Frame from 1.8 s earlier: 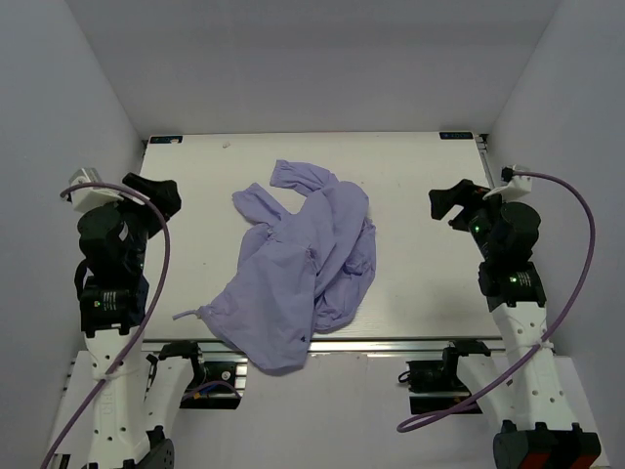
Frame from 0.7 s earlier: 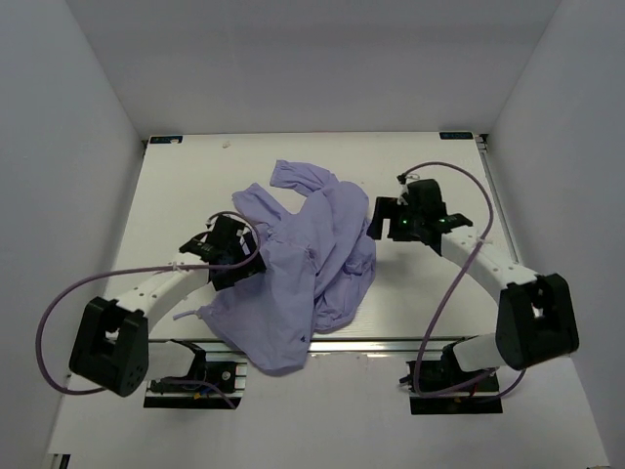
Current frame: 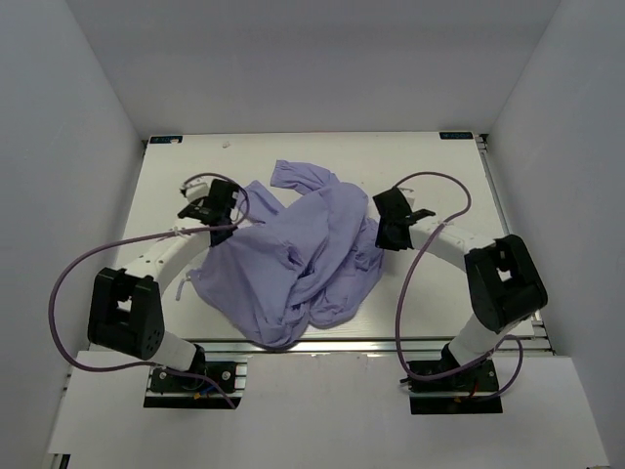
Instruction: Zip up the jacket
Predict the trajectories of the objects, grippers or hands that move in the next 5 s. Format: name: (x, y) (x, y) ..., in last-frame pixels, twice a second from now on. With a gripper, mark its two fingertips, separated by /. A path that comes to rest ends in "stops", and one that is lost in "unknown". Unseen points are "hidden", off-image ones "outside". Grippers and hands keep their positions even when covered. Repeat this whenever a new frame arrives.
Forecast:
lavender jacket: (291, 253) (299, 243) (305, 222) (308, 212) (312, 219) (312, 219) (311, 212) (312, 205) (321, 208) (329, 212) (328, 170)
robot's left gripper: (216, 235)/(216, 235) (173, 235)/(173, 235) (164, 175)/(164, 175) (179, 157)/(179, 157) (184, 189)/(211, 172) (243, 298)/(270, 283) (253, 280)/(266, 273) (249, 247)/(249, 247) (225, 202)/(225, 202) (253, 198)/(253, 198) (272, 63)/(272, 63)
robot's right gripper: (385, 245)/(385, 245) (427, 244)/(427, 244) (452, 164)/(452, 164) (447, 152)/(447, 152) (415, 183)/(445, 186) (345, 267)/(371, 260) (330, 248)/(356, 243) (343, 228)/(343, 228) (397, 203)/(397, 203) (389, 208)/(389, 208) (421, 95)/(421, 95)

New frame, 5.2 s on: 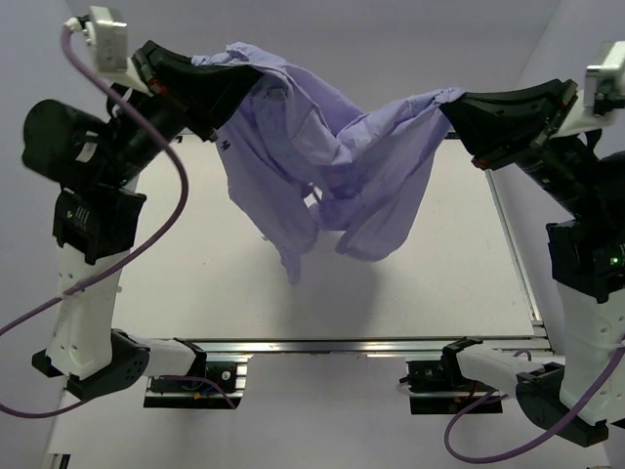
lavender jacket: (326, 151) (305, 212) (311, 262) (313, 273) (312, 273) (312, 273) (312, 273) (305, 232) (286, 205) (260, 219) (294, 258)
robot's left gripper: (259, 59)/(259, 59) (241, 77)/(241, 77) (282, 173)/(288, 170) (277, 164)/(300, 158) (268, 191)/(293, 202) (277, 178)/(293, 194) (291, 190)/(291, 190) (293, 149)/(293, 149) (236, 93)/(236, 93) (232, 95)/(232, 95) (386, 259)/(395, 268)
robot's right gripper: (435, 89)/(435, 89) (397, 87)/(397, 87) (369, 170)/(369, 170) (375, 167)/(401, 170) (364, 217)/(390, 212) (360, 218)/(384, 209) (367, 220)/(367, 220) (346, 140)/(346, 140) (252, 76)/(252, 76) (221, 110)/(221, 110) (373, 161)/(381, 159)

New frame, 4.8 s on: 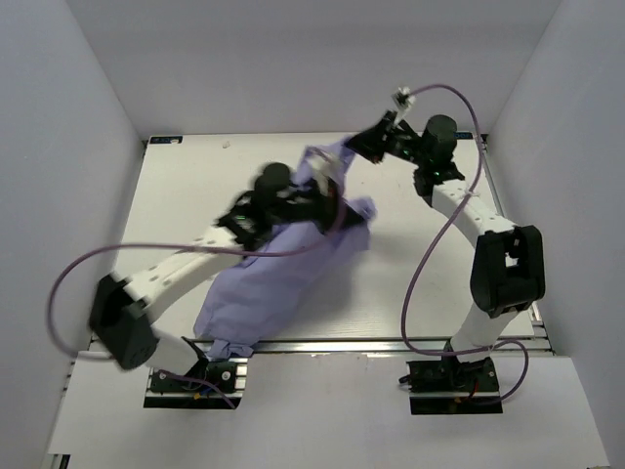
lavender jacket: (285, 256) (313, 262) (318, 265) (318, 265) (316, 264) (313, 252) (322, 248) (325, 247) (328, 244) (346, 219) (353, 209)
robot's left gripper: (363, 219)/(363, 219) (378, 226)/(400, 242) (331, 175)/(354, 193) (352, 172)/(372, 190) (369, 189)/(371, 190) (320, 203)/(320, 203) (308, 218)/(334, 218) (277, 220)/(306, 217) (297, 236)/(321, 235) (293, 179)/(317, 170) (277, 179)/(303, 173)
robot's right gripper: (342, 140)/(342, 140) (408, 152)/(429, 158) (415, 220)/(439, 230) (400, 286)/(424, 299) (410, 283)/(410, 283) (413, 214)/(413, 214) (393, 154)/(412, 159) (370, 239)/(397, 241) (358, 285)/(386, 285) (404, 239)/(432, 245) (364, 212)/(395, 206)

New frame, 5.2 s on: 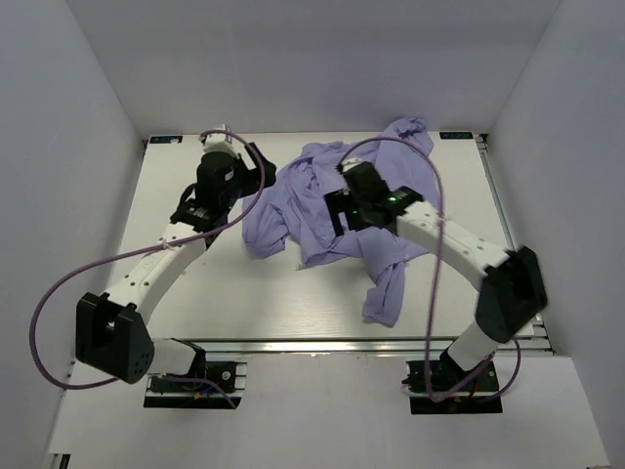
lavender jacket: (353, 209) (353, 209) (353, 210) (351, 213) (351, 213) (351, 213) (346, 217) (334, 226) (333, 231) stops
robot's left gripper: (244, 177)/(272, 167) (242, 221)/(261, 215) (248, 223)/(248, 223) (238, 221)/(238, 221) (238, 220)/(238, 220) (241, 218)/(241, 218) (237, 218)/(237, 218) (221, 222)/(221, 222) (206, 229)/(226, 220) (248, 199)/(274, 189) (289, 247)/(315, 243)
robot's right gripper: (335, 227)/(363, 217) (309, 218)/(326, 214) (321, 222)/(321, 222) (351, 238)/(365, 243) (334, 247)/(361, 234) (361, 259)/(373, 251) (332, 255)/(332, 255) (330, 267)/(330, 267) (342, 289)/(365, 294) (386, 242)/(417, 245) (418, 244)/(444, 256)

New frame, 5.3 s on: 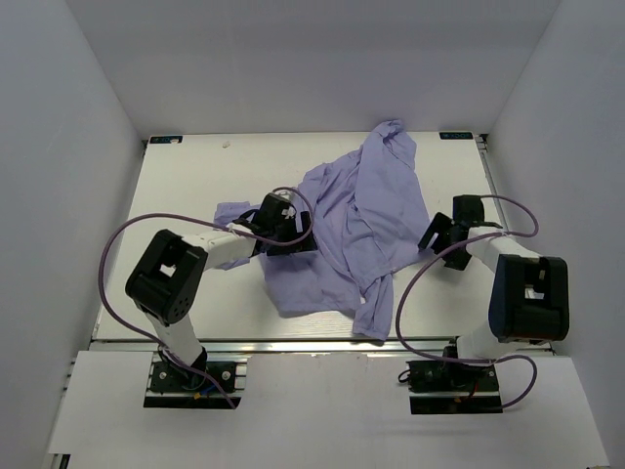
robot's left gripper: (289, 251)/(316, 248) (277, 246)/(305, 242) (265, 245)/(292, 240) (266, 246)/(293, 241) (263, 250)/(290, 245) (263, 251)/(290, 245) (265, 252)/(291, 246) (265, 252)/(292, 246) (264, 254)/(290, 249) (283, 260)/(308, 257) (288, 267)/(313, 263)
robot's right gripper: (421, 249)/(444, 263) (430, 242)/(430, 242) (478, 175)/(478, 175) (362, 305)/(382, 287) (341, 282)/(367, 268) (344, 273)/(357, 268) (346, 270)/(346, 270) (329, 316)/(330, 315) (325, 327)/(342, 310) (360, 299)/(387, 296) (381, 263)/(405, 268)

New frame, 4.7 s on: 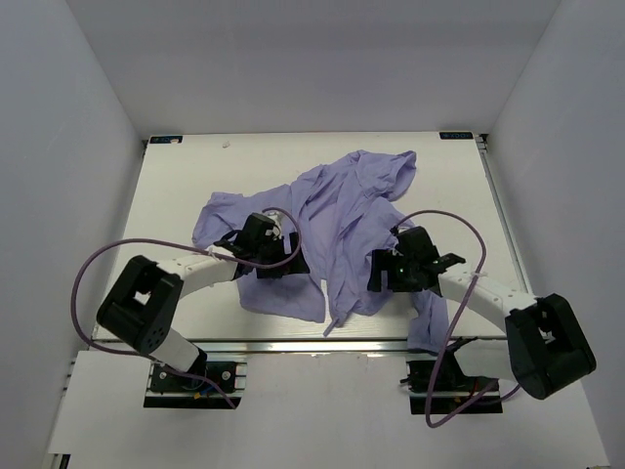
lavender jacket: (327, 240) (339, 222) stops
robot's left gripper: (283, 273)/(308, 270) (294, 252)/(319, 249) (280, 246)/(307, 244) (257, 258)/(286, 254) (253, 262)/(282, 258) (252, 265)/(280, 260) (252, 267)/(280, 262) (252, 269)/(280, 264) (252, 269)/(281, 264) (253, 269)/(281, 264) (259, 268)/(286, 264)
robot's right gripper: (369, 287)/(395, 287) (388, 247)/(413, 253) (359, 255)/(384, 253) (334, 291)/(358, 285) (339, 304)/(364, 295) (329, 277)/(356, 269) (340, 287)/(356, 281) (347, 295)/(355, 292) (332, 292)/(355, 284) (345, 289)/(352, 286) (341, 283)/(341, 283)

